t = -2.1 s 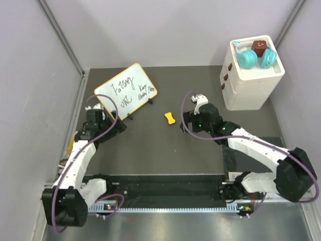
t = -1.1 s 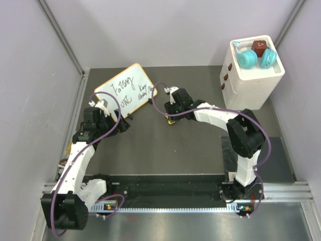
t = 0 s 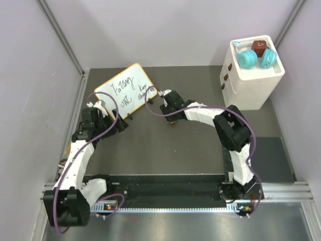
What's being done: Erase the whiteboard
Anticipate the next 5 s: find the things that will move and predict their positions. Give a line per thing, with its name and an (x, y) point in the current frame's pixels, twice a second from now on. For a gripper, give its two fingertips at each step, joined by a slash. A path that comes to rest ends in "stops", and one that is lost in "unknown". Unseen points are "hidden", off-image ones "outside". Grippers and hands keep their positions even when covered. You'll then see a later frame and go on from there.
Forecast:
yellow bone-shaped eraser: (170, 118) (170, 119) (164, 114) (157, 108) (149, 100) (143, 95) (135, 96) (125, 101) (119, 106) (119, 103) (121, 105)
robot's left gripper: (114, 131)/(127, 125) (114, 136)/(125, 127) (110, 128)/(119, 118) (115, 121)/(124, 113) (115, 119)/(119, 115) (116, 118)/(119, 116) (117, 118)/(119, 116) (117, 119)/(119, 116) (118, 121)/(120, 118) (117, 124)/(119, 121) (120, 124)/(122, 122)
robot's right gripper: (167, 120)/(173, 117) (171, 119)/(172, 118) (163, 115)/(165, 114) (156, 109)/(158, 109) (147, 101)/(148, 101) (145, 94)/(146, 94) (131, 96)/(132, 95) (126, 102)/(128, 101) (119, 108)/(121, 107) (120, 104)/(122, 103) (129, 98)/(130, 98)

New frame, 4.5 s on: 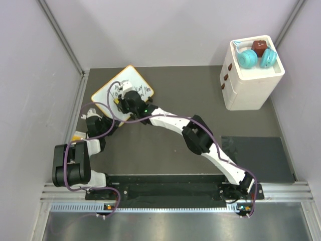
yellow bone-shaped eraser: (119, 103) (121, 105) (124, 107) (128, 106) (137, 97) (135, 97) (124, 105) (121, 112) (122, 111) (121, 108) (123, 103)
robot's left gripper: (117, 124)/(119, 121) (120, 124)/(122, 122) (122, 125)/(123, 124) (121, 126)/(123, 125) (122, 127)/(123, 126) stops
robot's right gripper: (120, 104)/(122, 103) (129, 98)/(130, 98) (125, 109)/(126, 108) (127, 106)/(129, 106) (142, 92)/(144, 92) (133, 99)/(135, 99) (124, 105)/(125, 105) (117, 117)/(119, 116) (134, 99)/(136, 99) (123, 107)/(124, 107) (120, 108)/(122, 108)

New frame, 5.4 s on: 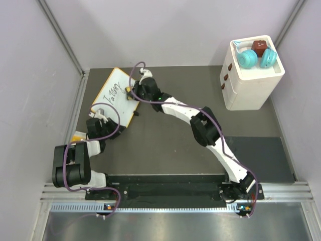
yellow-framed whiteboard: (118, 97) (118, 98) (121, 94) (124, 90) (128, 89) (133, 90) (136, 92) (141, 94) stops
yellow bone-shaped eraser: (129, 93) (134, 88) (138, 96) (143, 99) (146, 99) (147, 95) (149, 89) (153, 81) (159, 86) (156, 88) (153, 88)
robot's left gripper: (124, 128)/(125, 127) (124, 128)/(125, 128) (125, 125)/(126, 125) (130, 118)/(131, 118) (130, 120)/(131, 120) (138, 121)/(139, 121) (140, 124)/(140, 124) (144, 126)/(145, 126) stops
robot's right gripper: (129, 94)/(130, 94) (133, 88)/(135, 88) (138, 94)/(140, 95) (145, 106)/(147, 106) (146, 99)/(147, 99) (146, 93)/(148, 93) (149, 89)/(151, 90) (153, 80)/(154, 81) (159, 88)/(160, 88) (157, 89)/(159, 90) (149, 89)/(151, 90)

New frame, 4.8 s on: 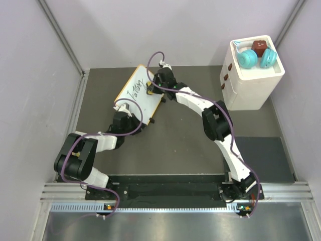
yellow bone-shaped eraser: (150, 88) (159, 88) (164, 90) (160, 86) (162, 86) (163, 87) (158, 84) (153, 81) (161, 82) (167, 83) (165, 84)
robot's left gripper: (145, 127)/(146, 126) (145, 127)/(146, 126) (146, 126)/(147, 126) (146, 126)/(147, 125) (147, 125)/(148, 125) (147, 125)/(148, 125) (147, 126)/(148, 125) (147, 126)/(148, 125) (149, 128)/(150, 128) (151, 135)/(152, 135) (153, 138)/(153, 138)
robot's right gripper: (149, 90)/(150, 90) (158, 88)/(159, 89) (164, 91)/(165, 92) (160, 86)/(161, 87) (159, 85)/(160, 86) (162, 89)/(163, 90) (155, 89)/(156, 90) (151, 82)/(152, 83) (161, 83)/(162, 84) (166, 84)/(167, 85) (163, 83)/(165, 84)

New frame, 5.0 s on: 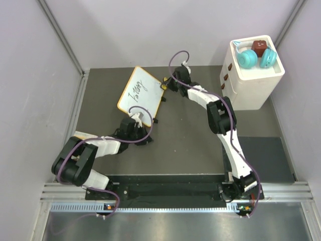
yellow bone-shaped eraser: (165, 84) (166, 85) (167, 80) (167, 80) (167, 80) (165, 86) (159, 101) (150, 104) (152, 107) (147, 102) (136, 90)
robot's left gripper: (152, 140)/(152, 140) (138, 137)/(149, 136) (126, 135)/(137, 129) (130, 126)/(138, 122) (135, 120)/(141, 117) (142, 115)/(142, 115) (141, 118)/(141, 118) (141, 118)/(141, 118) (141, 119)/(141, 119) stops
robot's right gripper: (164, 84)/(165, 85) (165, 85)/(167, 86) (167, 80)/(168, 81) (167, 80)/(168, 81) (166, 81)/(167, 81) (166, 88)/(167, 88) (158, 106)/(160, 106) (147, 104)/(149, 104) (152, 107)/(153, 108) (147, 100)/(148, 101) (131, 91)/(132, 91)

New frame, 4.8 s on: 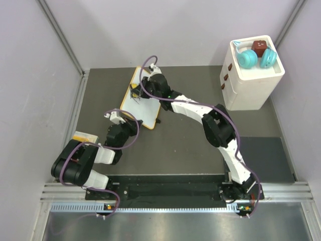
yellow bone-shaped eraser: (134, 90) (141, 89) (147, 89) (145, 89) (143, 88) (143, 90) (136, 99) (132, 104) (139, 104) (147, 102) (143, 94)
robot's right gripper: (133, 91)/(134, 91) (137, 90)/(138, 91) (148, 90)/(149, 90) (143, 90)/(145, 90) (141, 89)/(142, 89) (144, 91)/(145, 91) (135, 100)/(136, 100) (131, 106)/(132, 106) (139, 105)/(140, 105) (147, 104)/(149, 104) (137, 92)/(139, 92)

